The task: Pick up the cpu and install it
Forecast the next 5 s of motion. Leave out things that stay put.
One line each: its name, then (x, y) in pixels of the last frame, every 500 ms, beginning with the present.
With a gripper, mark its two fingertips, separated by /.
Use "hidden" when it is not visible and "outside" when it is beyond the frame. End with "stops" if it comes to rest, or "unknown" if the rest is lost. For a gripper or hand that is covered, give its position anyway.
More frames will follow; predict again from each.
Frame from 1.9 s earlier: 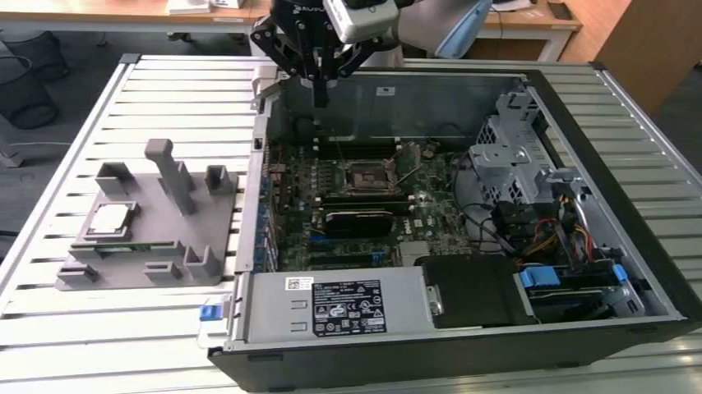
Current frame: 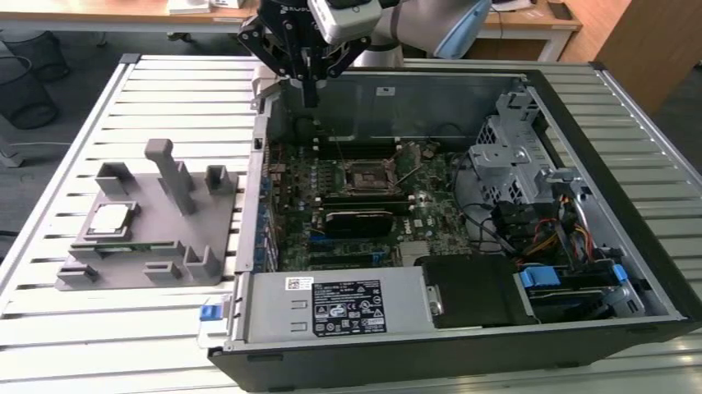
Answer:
gripper: (312, 110)/(312, 110) (310, 110)/(310, 110) (308, 110)/(308, 110) (306, 110)/(306, 110) (305, 110)/(304, 110) (303, 110)/(303, 110) (301, 110)/(301, 110) (300, 111)/(299, 110) stops

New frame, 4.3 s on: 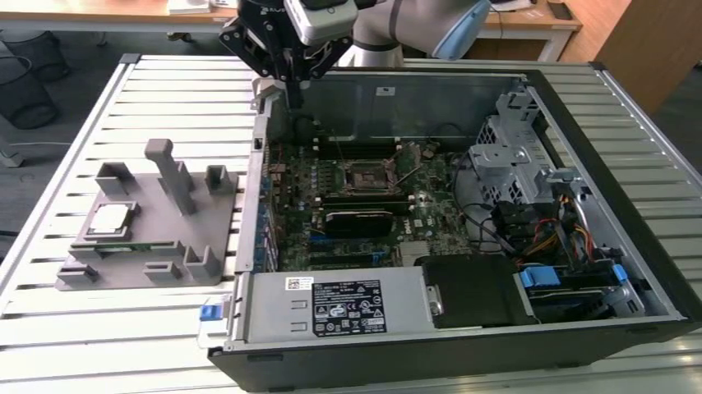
gripper: (297, 111)/(297, 111) (295, 111)/(295, 111) (294, 111)/(293, 111) (292, 111)/(291, 111) (290, 111)/(289, 111) (288, 111)/(287, 111) (286, 111)/(285, 111) (284, 112)/(283, 111) (282, 112)/(281, 112) stops

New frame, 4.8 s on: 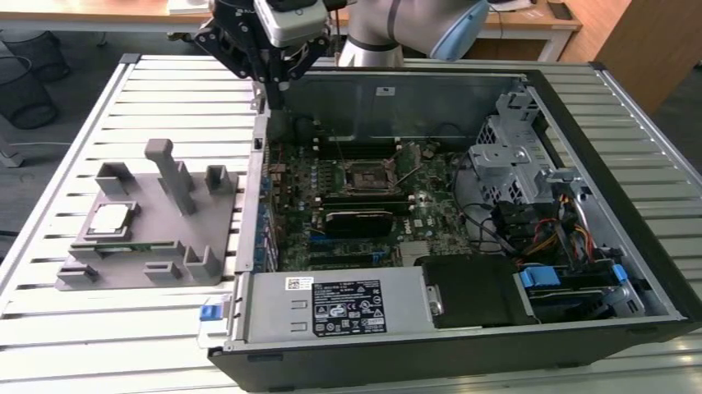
gripper: (278, 112)/(278, 112) (276, 112)/(276, 112) (274, 112)/(274, 112) (272, 112)/(272, 112) (270, 112)/(270, 112) (268, 112)/(267, 112) (265, 113)/(265, 113) (263, 113)/(262, 113) (260, 113)/(259, 113) (257, 113)/(257, 113) (254, 113)/(253, 113)

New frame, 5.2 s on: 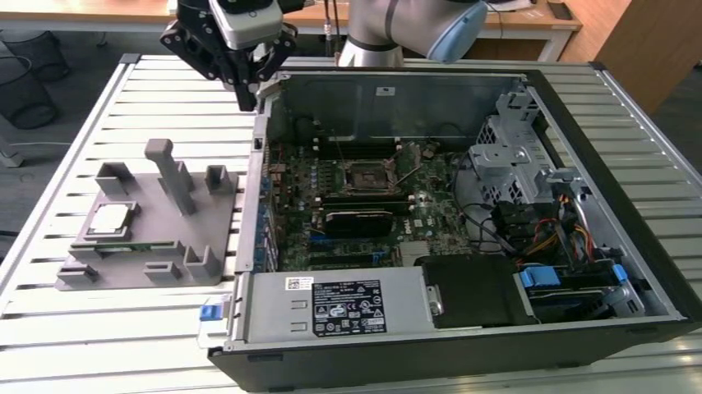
gripper: (252, 113)/(251, 113) (245, 114)/(245, 114) (240, 115)/(239, 115) (236, 115)/(235, 115) (233, 115)/(232, 115) (229, 116)/(229, 116) (226, 116)/(226, 116) (223, 116)/(222, 116) (219, 117)/(219, 117) (216, 117)/(216, 117) (213, 117)/(212, 117)

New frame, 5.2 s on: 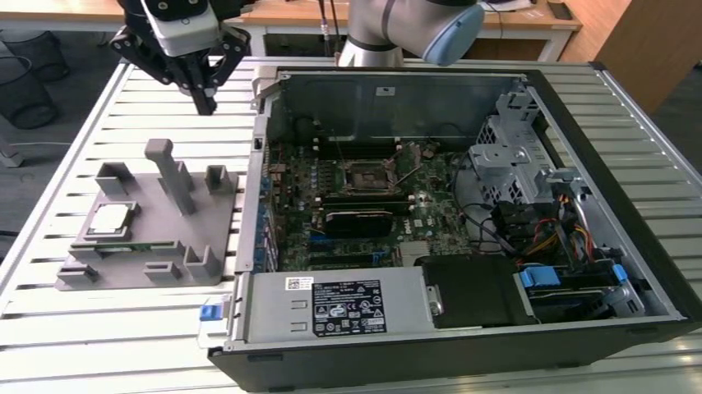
gripper: (212, 118)/(211, 118) (209, 118)/(208, 118) (206, 118)/(206, 118) (203, 119)/(202, 119) (200, 119)/(199, 119) (197, 119)/(196, 119) (194, 120)/(193, 120) (191, 120)/(190, 120) (187, 120)/(187, 120) (184, 121)/(183, 121) (180, 121)/(180, 121)

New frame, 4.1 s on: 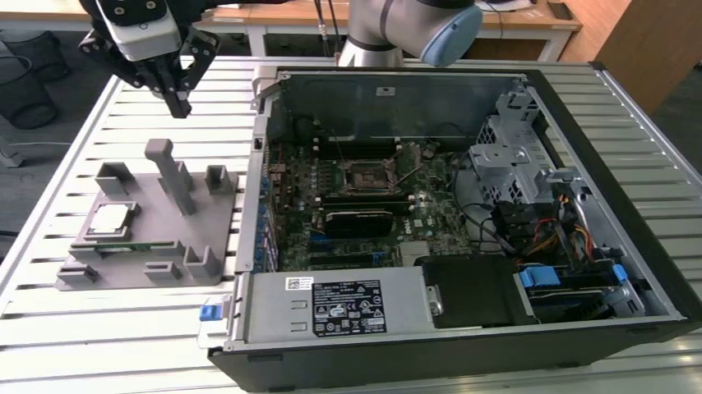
gripper: (187, 121)/(186, 120) (183, 121)/(183, 121) (180, 121)/(179, 121) (177, 122)/(176, 122) (174, 122)/(173, 122) (165, 123)/(164, 123) (152, 124)/(152, 124) (135, 126)/(135, 126) (116, 129)/(116, 129) (99, 130)/(99, 130) (84, 132)/(84, 132)

